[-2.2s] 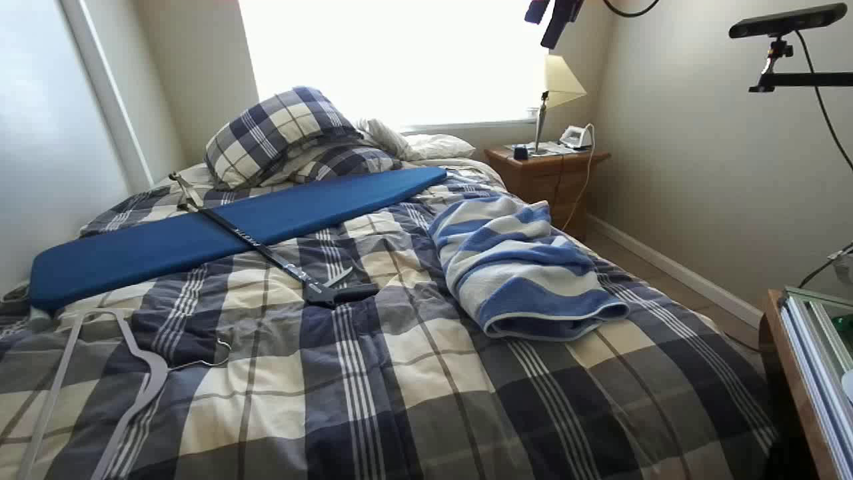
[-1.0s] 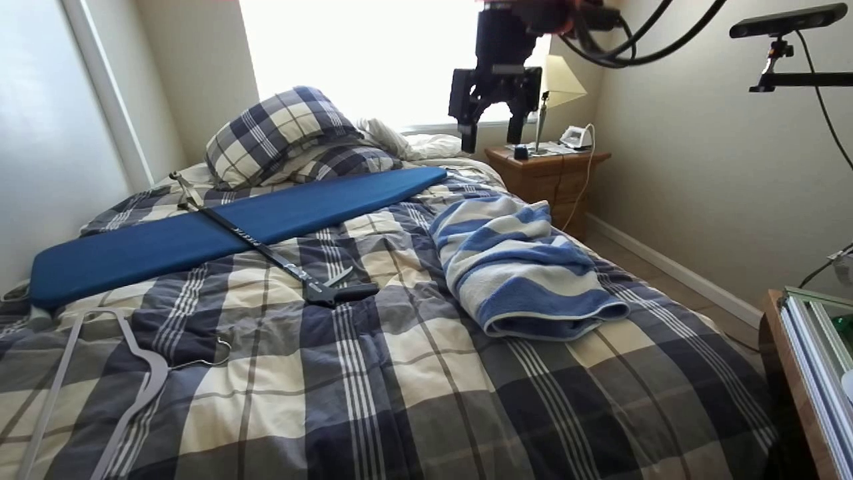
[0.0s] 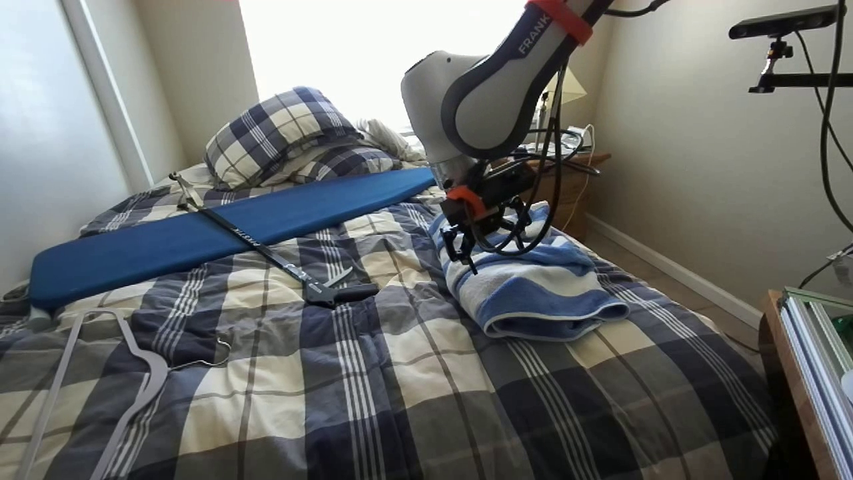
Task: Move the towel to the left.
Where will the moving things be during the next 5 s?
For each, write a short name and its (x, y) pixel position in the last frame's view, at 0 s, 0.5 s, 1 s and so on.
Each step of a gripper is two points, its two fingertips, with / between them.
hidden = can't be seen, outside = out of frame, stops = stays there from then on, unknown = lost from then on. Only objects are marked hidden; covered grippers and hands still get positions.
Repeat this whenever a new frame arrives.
blue and white striped towel: (520, 269) (520, 269) (520, 269) (522, 271) (525, 273) (528, 276) (511, 272) (493, 267) (465, 256) (434, 243) (423, 241)
gripper: (519, 251)/(476, 272) (518, 249)/(475, 270) (496, 268)/(455, 287) (488, 293)/(449, 313) (519, 302)/(488, 331) (512, 309)/(492, 326) (497, 311)/(488, 317) (463, 287)/(455, 292) (403, 204)/(392, 207) (396, 196)/(386, 199) (380, 189)/(369, 190)

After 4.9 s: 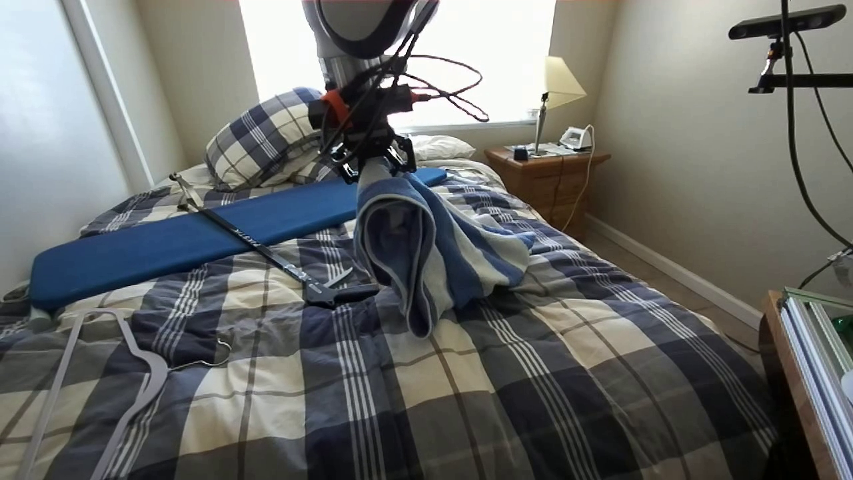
blue and white striped towel: (431, 243) (372, 230) (313, 218) (267, 211) (264, 229) (248, 248) (232, 267) (204, 279) (185, 292) (175, 325) (163, 363)
gripper: (388, 194)/(377, 196) (304, 146)/(291, 145) (240, 118)/(225, 114) (236, 118)/(221, 114) (229, 149)/(212, 147) (192, 207)/(174, 211) (184, 219)/(169, 228) (134, 203)/(117, 211) (119, 204)/(92, 218) (100, 181)/(24, 216) (100, 146)/(25, 187)

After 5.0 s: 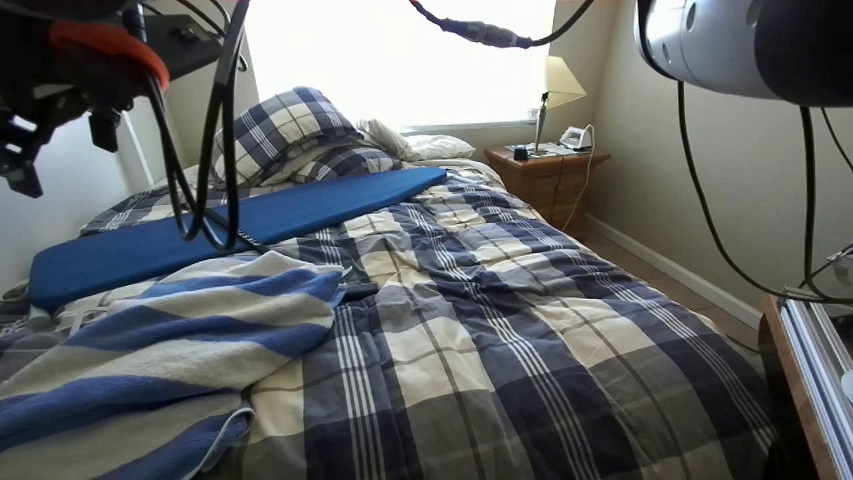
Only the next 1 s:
gripper: (100, 146)/(25, 187) (232, 157)/(204, 190) (261, 144)/(232, 166)

